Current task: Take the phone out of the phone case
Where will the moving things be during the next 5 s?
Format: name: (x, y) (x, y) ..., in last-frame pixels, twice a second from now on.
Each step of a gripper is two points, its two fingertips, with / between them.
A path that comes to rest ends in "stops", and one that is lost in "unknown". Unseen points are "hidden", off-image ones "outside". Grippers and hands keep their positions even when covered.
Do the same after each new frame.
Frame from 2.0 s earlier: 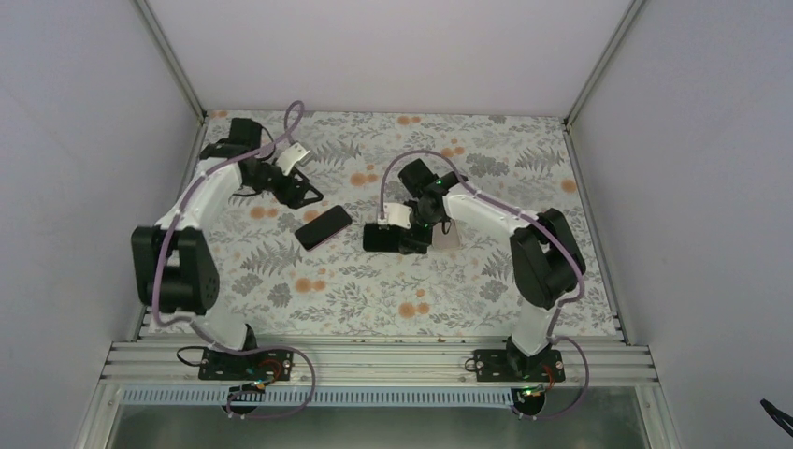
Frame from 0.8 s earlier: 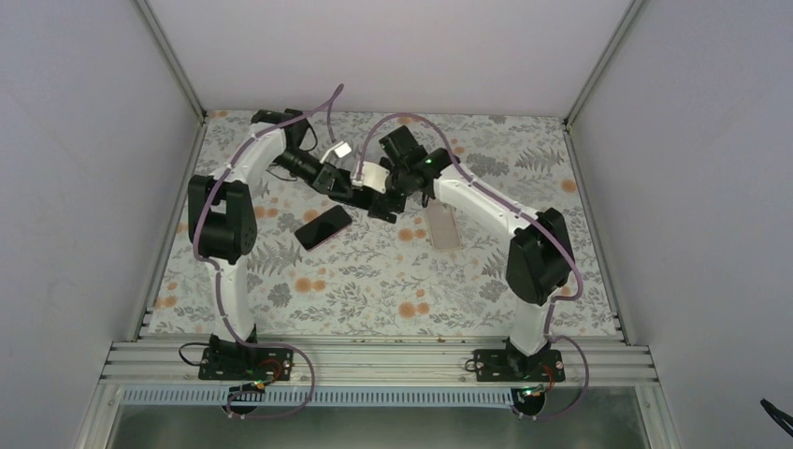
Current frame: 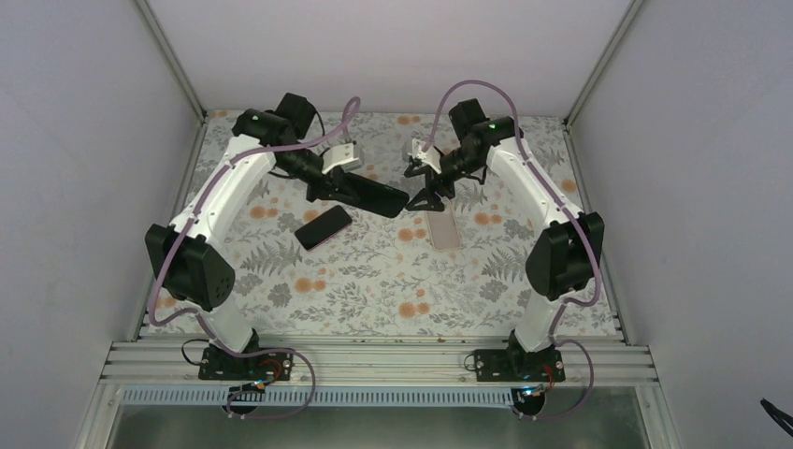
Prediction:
black smartphone: (372, 195) (383, 210) (383, 205) (382, 252) (381, 254) (382, 251) (384, 248) (381, 245) stops
black phone case: (372, 195) (383, 210) (383, 205) (382, 252) (381, 254) (382, 251) (384, 248) (381, 245) stops
robot's left gripper: (357, 194)/(357, 197) (371, 206)/(370, 209) (374, 205)/(374, 209) (366, 249)/(366, 253) (369, 249)/(369, 252) (371, 243)/(370, 247) (370, 242)/(370, 246) (368, 241)/(368, 244) stops
robot's right gripper: (408, 208)/(407, 176) (410, 220)/(405, 189) (412, 215)/(406, 186) (445, 191)/(446, 164) (427, 247)/(419, 214) (419, 262)/(410, 231) (419, 261)/(410, 231) (419, 253)/(412, 224) (407, 235)/(405, 206) (407, 230)/(407, 199) (427, 247)/(423, 213)

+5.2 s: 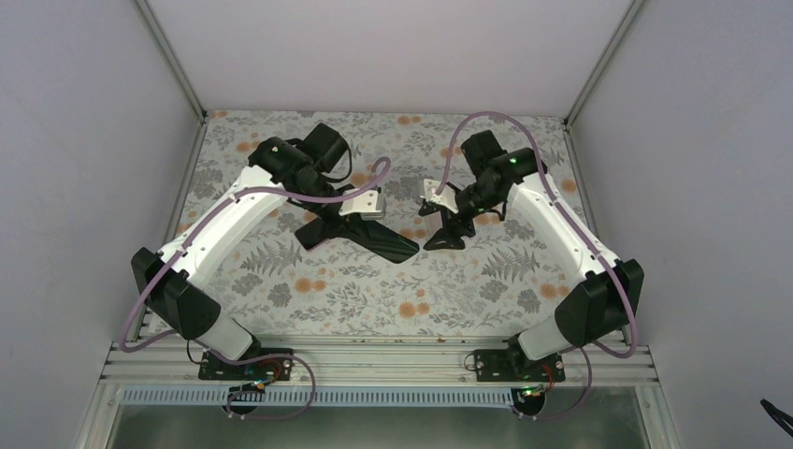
black smartphone: (383, 241) (383, 241) (382, 239) (379, 233) (375, 230) (369, 231) (358, 234) (356, 218) (361, 185) (372, 107) (377, 73)
black phone case: (383, 241) (383, 241) (382, 239) (379, 233) (375, 230) (369, 231) (358, 234) (356, 218) (361, 185) (372, 107) (377, 73)
robot's left gripper: (368, 236)/(368, 240) (369, 236)/(368, 240) (368, 235)/(367, 239) (367, 230)/(366, 234) (364, 228)/(364, 231) (360, 224)/(360, 228) (345, 232)/(345, 236) (330, 219)/(331, 228) (336, 136)/(346, 176) (371, 102)/(390, 140) (379, 76)/(406, 111)
robot's right gripper: (425, 248)/(421, 214) (421, 253)/(416, 220) (418, 249)/(412, 217) (417, 239)/(413, 208) (413, 230)/(411, 201) (406, 225)/(407, 196) (374, 240)/(371, 209) (353, 234)/(352, 232) (379, 190)/(379, 188) (390, 105)/(392, 103) (390, 93)/(392, 92)

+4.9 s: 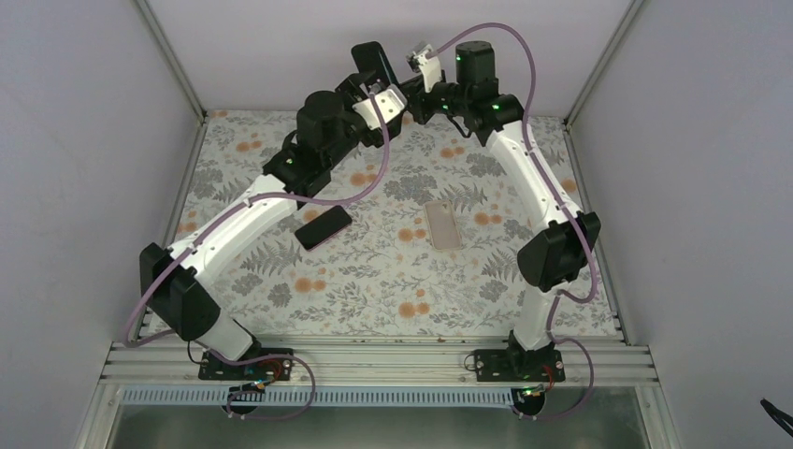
black smartphone: (377, 73) (377, 71) (376, 69) (375, 67) (375, 68) (374, 68) (372, 66) (369, 64) (369, 60) (367, 56) (364, 62)
black phone case: (377, 73) (377, 71) (376, 69) (375, 67) (375, 68) (374, 68) (372, 66) (369, 64) (369, 60) (368, 56) (365, 62)
robot's left gripper: (374, 74)/(402, 110) (381, 81)/(408, 115) (372, 85)/(399, 113) (371, 84)/(399, 109) (367, 86)/(395, 111) (367, 88)/(394, 112) (368, 89)/(390, 106) (364, 83)/(392, 104) (373, 87)/(388, 99) (373, 79)/(384, 88) (368, 90)/(378, 97)
robot's right gripper: (391, 93)/(392, 92) (390, 93)/(392, 91) (390, 91)/(391, 89) (388, 88)/(390, 86) (386, 90)/(388, 88) (385, 91)/(386, 89) (382, 87)/(384, 85) (381, 88)/(382, 87) (380, 83)/(382, 82) (377, 76)/(379, 74) (370, 86)/(371, 84)

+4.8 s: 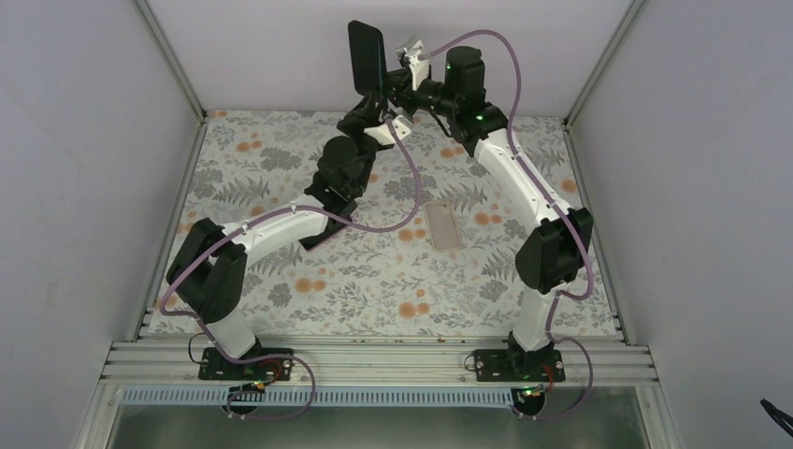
black smartphone: (367, 58) (359, 69) (361, 75) (364, 78) (366, 79) (334, 101) (368, 195) (389, 231) (410, 265) stops
black phone case: (368, 58) (361, 69) (362, 75) (365, 78) (367, 79) (404, 105) (433, 152) (461, 188) (489, 224) stops
robot's left gripper: (371, 87)/(380, 95) (367, 98)/(377, 105) (368, 105)/(376, 110) (371, 106)/(376, 109) (368, 106)/(373, 110) (335, 117)/(337, 118) (370, 202)/(371, 203) (405, 271)/(404, 273) (443, 282)/(426, 313) (454, 217)/(445, 259) (259, 119)/(289, 145)
robot's right gripper: (374, 85)/(375, 83) (367, 92)/(368, 90) (367, 101)/(368, 99) (368, 100)/(370, 98) (374, 99)/(375, 98) (417, 117)/(419, 115) (438, 167)/(440, 166) (500, 206)/(502, 205) (499, 242)/(523, 237) (519, 203)/(552, 189) (506, 204)/(540, 195)

